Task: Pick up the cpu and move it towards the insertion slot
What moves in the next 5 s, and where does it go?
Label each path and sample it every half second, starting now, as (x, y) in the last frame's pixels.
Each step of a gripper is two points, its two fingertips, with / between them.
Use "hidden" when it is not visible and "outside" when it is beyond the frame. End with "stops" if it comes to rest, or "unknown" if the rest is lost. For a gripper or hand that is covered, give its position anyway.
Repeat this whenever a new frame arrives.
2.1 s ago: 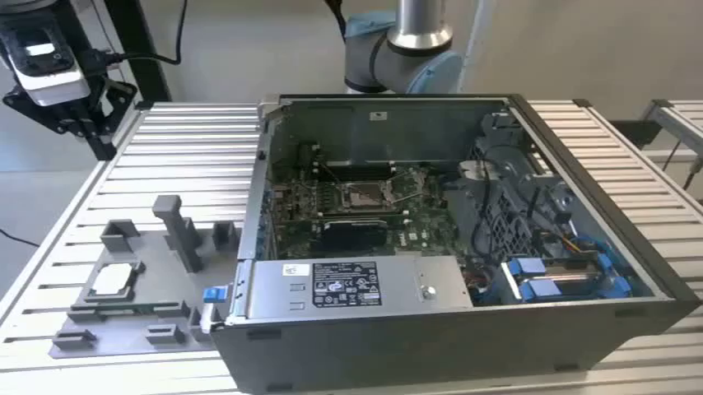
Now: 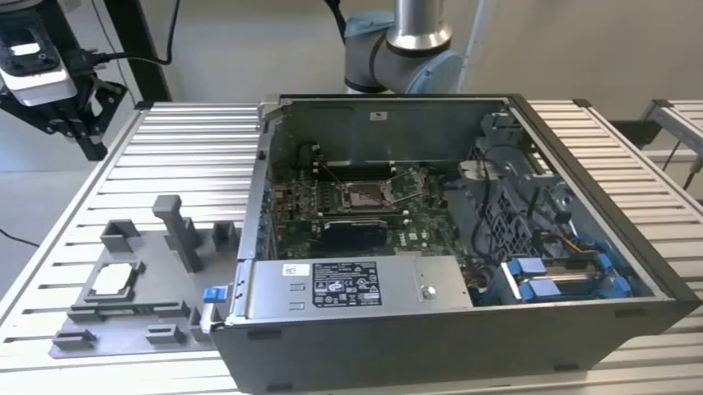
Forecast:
black robot gripper: (92, 160)/(101, 159) (88, 163)/(97, 161) (84, 168)/(93, 167) (79, 176)/(88, 173) (75, 179)/(85, 177) (71, 182)/(81, 181) (64, 183)/(84, 182) (55, 182)/(91, 181) (48, 182)/(95, 180) stops

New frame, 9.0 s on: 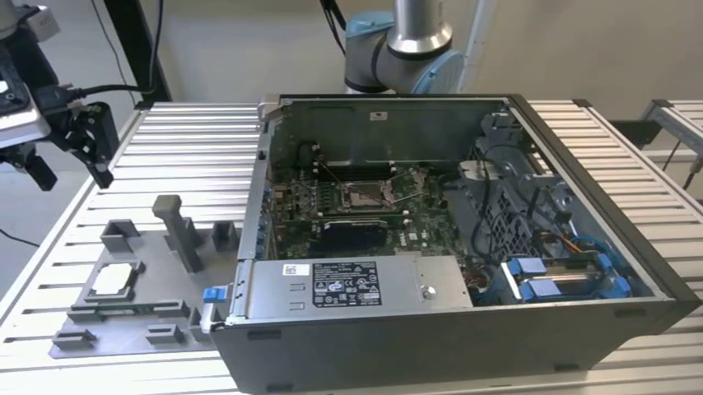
black robot gripper: (48, 189)/(104, 187) (50, 190)/(105, 188) (51, 192)/(106, 190) (52, 193)/(107, 191) (54, 195)/(107, 193) (55, 197)/(108, 195) (55, 198)/(109, 196) (56, 199)/(110, 197) (58, 201)/(111, 199) (59, 204)/(111, 201) (60, 206)/(112, 204)

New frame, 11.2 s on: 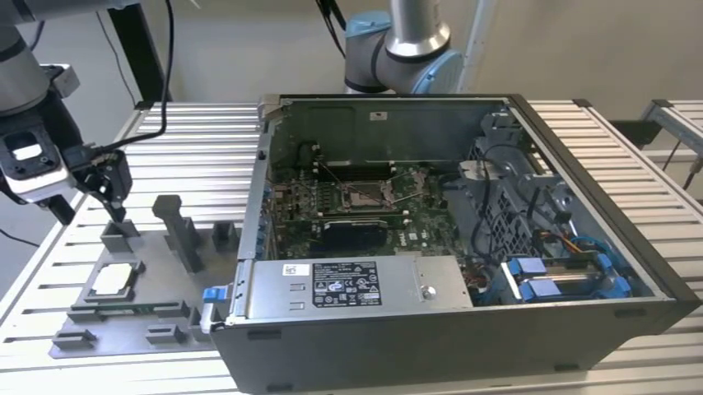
black robot gripper: (68, 224)/(118, 222) (68, 225)/(118, 223) (68, 226)/(119, 224) (69, 227)/(120, 225) (71, 229)/(121, 227) (73, 233)/(124, 231) (75, 236)/(125, 233) (76, 238)/(126, 236) (78, 240)/(127, 238) stops

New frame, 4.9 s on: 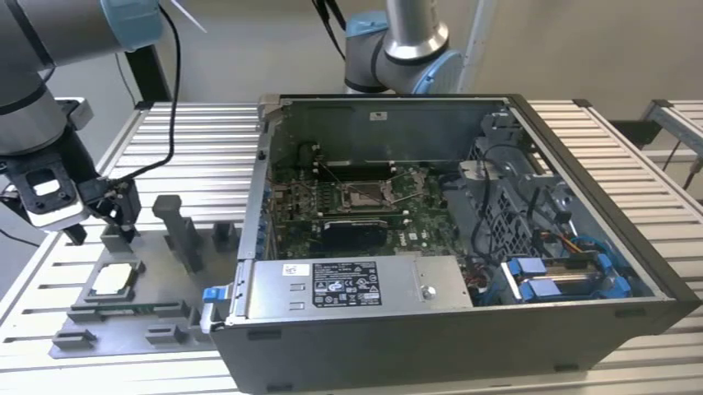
black robot gripper: (80, 244)/(129, 240) (81, 245)/(129, 243) (82, 247)/(130, 244) (82, 248)/(131, 246) (83, 249)/(131, 247) (83, 250)/(131, 248) (84, 251)/(131, 249) (84, 252)/(132, 250) (85, 255)/(132, 253) (86, 258)/(132, 256) (86, 262)/(133, 260)

